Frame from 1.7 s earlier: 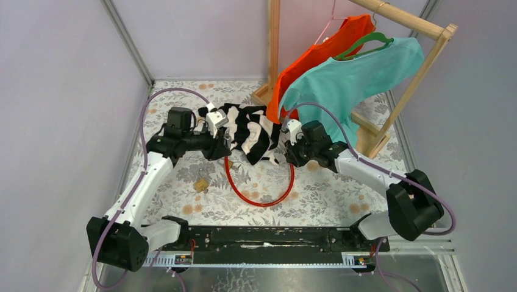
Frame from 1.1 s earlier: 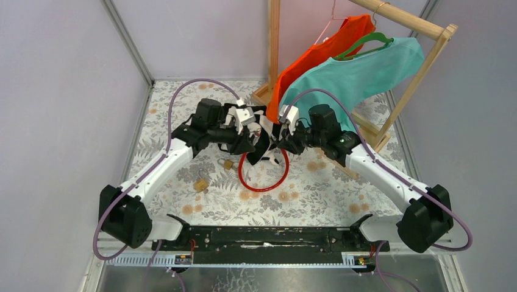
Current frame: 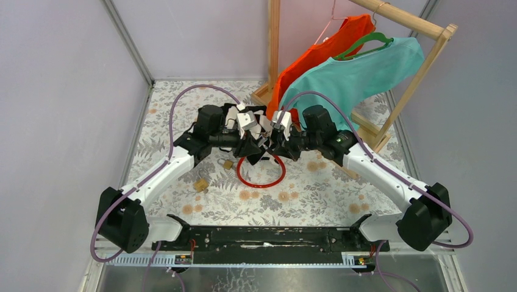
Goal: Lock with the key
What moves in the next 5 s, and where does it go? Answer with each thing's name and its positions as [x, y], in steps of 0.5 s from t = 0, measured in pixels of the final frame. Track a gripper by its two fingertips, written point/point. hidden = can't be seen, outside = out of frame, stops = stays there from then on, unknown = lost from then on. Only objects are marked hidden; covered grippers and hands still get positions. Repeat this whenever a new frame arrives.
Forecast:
small silver keys: hidden hidden hidden [271, 142] [271, 141] hidden hidden hidden hidden [273, 152] [273, 152]
left gripper: [258, 153]/[263, 148] [258, 156]/[262, 151] [258, 159]/[262, 153] [258, 158]/[262, 152] [258, 157]/[262, 152] [259, 156]/[262, 151] [260, 153]/[263, 148] [261, 155]/[263, 149] [262, 160]/[263, 154] [263, 164]/[263, 157] [263, 165]/[263, 159]
right gripper: [269, 150]/[274, 154] [269, 150]/[274, 154] [271, 152]/[275, 154] [275, 162]/[281, 156] [274, 164]/[279, 157] [273, 161]/[278, 156] [273, 156]/[278, 151] [274, 158]/[279, 153] [275, 160]/[284, 158] [276, 159]/[292, 162] [274, 157]/[292, 161]

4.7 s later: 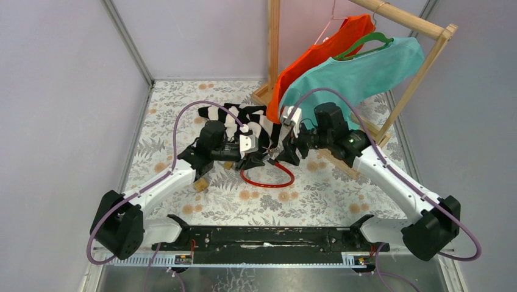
right gripper: [276, 158]/[296, 165] [272, 155]/[288, 159] [271, 154]/[283, 156] [272, 153]/[278, 156] [273, 152]/[275, 155] [275, 151]/[278, 154] [279, 152]/[284, 155] [276, 154]/[281, 156] [273, 156]/[278, 157] stops

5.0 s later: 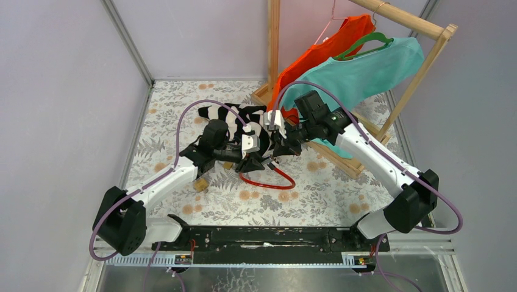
red cable lock: [267, 173] [268, 173] [268, 173] [268, 174] [267, 174] [256, 162] [245, 151] [249, 164] [253, 173] [267, 178] [280, 183]
left gripper: [264, 169]/[263, 161] [265, 167]/[264, 161] [265, 167]/[264, 161] [264, 168]/[264, 161] [263, 169]/[263, 162] [256, 151]/[256, 144] [244, 139]/[244, 133] [246, 149]/[246, 143] [251, 156]/[251, 149] [267, 159]/[268, 154] [282, 163]/[286, 158]
right gripper: [272, 154]/[275, 156] [273, 153]/[276, 156] [274, 153]/[278, 156] [281, 149]/[284, 151] [292, 141]/[295, 143] [298, 157]/[301, 160] [297, 176]/[300, 178] [295, 176]/[299, 178] [296, 174]/[300, 176] [303, 174]/[307, 177] [311, 175]/[314, 177]

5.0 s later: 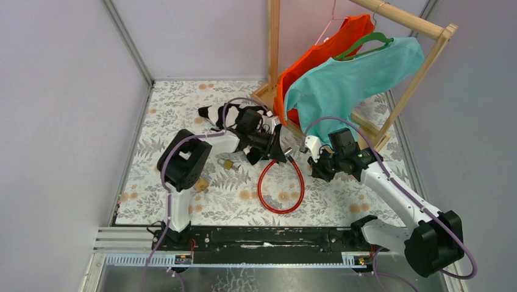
brass padlock: [227, 164] [227, 164] [227, 164] [227, 164] [227, 164] hidden hidden hidden hidden [241, 161] [241, 161]
left gripper: [284, 163]/[287, 158] [266, 161]/[271, 155] [244, 157]/[251, 151] [223, 153]/[232, 147] [220, 166]/[231, 155] [225, 172]/[235, 163] [227, 171]/[232, 166] [230, 170]/[234, 165] [235, 168]/[237, 163] [239, 166]/[241, 161] [240, 166]/[241, 161]
right gripper: [311, 175]/[314, 177] [301, 181]/[305, 183] [290, 187]/[294, 188] [278, 193]/[283, 194] [272, 184]/[291, 189] [272, 185]/[294, 190] [272, 185]/[294, 190] [265, 177]/[282, 183] [255, 168]/[268, 174] [246, 159]/[254, 164] [245, 158]/[252, 163]

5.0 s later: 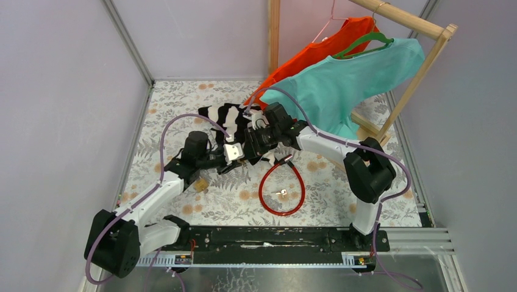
brass padlock: [242, 161] [246, 161] [254, 166] [258, 168] [263, 169] [263, 169] [263, 169] [263, 173] [268, 159] [272, 148] [271, 148]
left gripper: [240, 166]/[242, 161] [242, 165]/[242, 161] [247, 163]/[248, 159] [248, 165]/[248, 160] [243, 167]/[242, 156] [250, 169]/[250, 162] [256, 172]/[256, 169] [256, 172]/[257, 169] [260, 160]/[261, 157] [267, 149]/[267, 145] [267, 149]/[267, 145]
right gripper: [245, 158]/[252, 163] [247, 160]/[251, 164] [255, 166]/[259, 170] [259, 167]/[262, 172] [264, 168]/[267, 173] [265, 167]/[268, 172] [266, 167]/[270, 171] [270, 165]/[287, 168] [273, 161]/[292, 165] [275, 155]/[294, 161] [273, 152]/[282, 155]

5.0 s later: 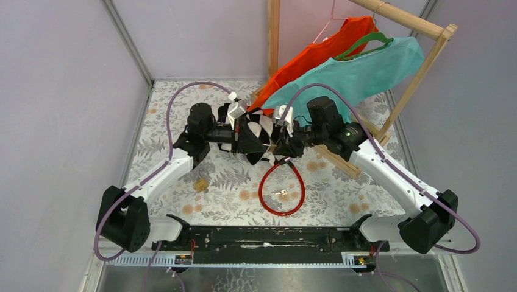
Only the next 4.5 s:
brass padlock: [271, 148] [272, 152] [272, 155] [273, 154] [277, 159] stops
left gripper: [267, 149]/[267, 145] [267, 153]/[267, 149] [269, 156]/[269, 152] [270, 155]/[270, 151] [274, 160]/[274, 156] [276, 167]/[276, 162] [275, 171]/[275, 159] [273, 168]/[274, 156] [274, 164]/[274, 158] [274, 164]/[274, 160]
right gripper: [273, 152]/[282, 155] [274, 154]/[278, 158] [273, 158]/[277, 162] [274, 157]/[277, 162] [278, 162]/[280, 167] stops

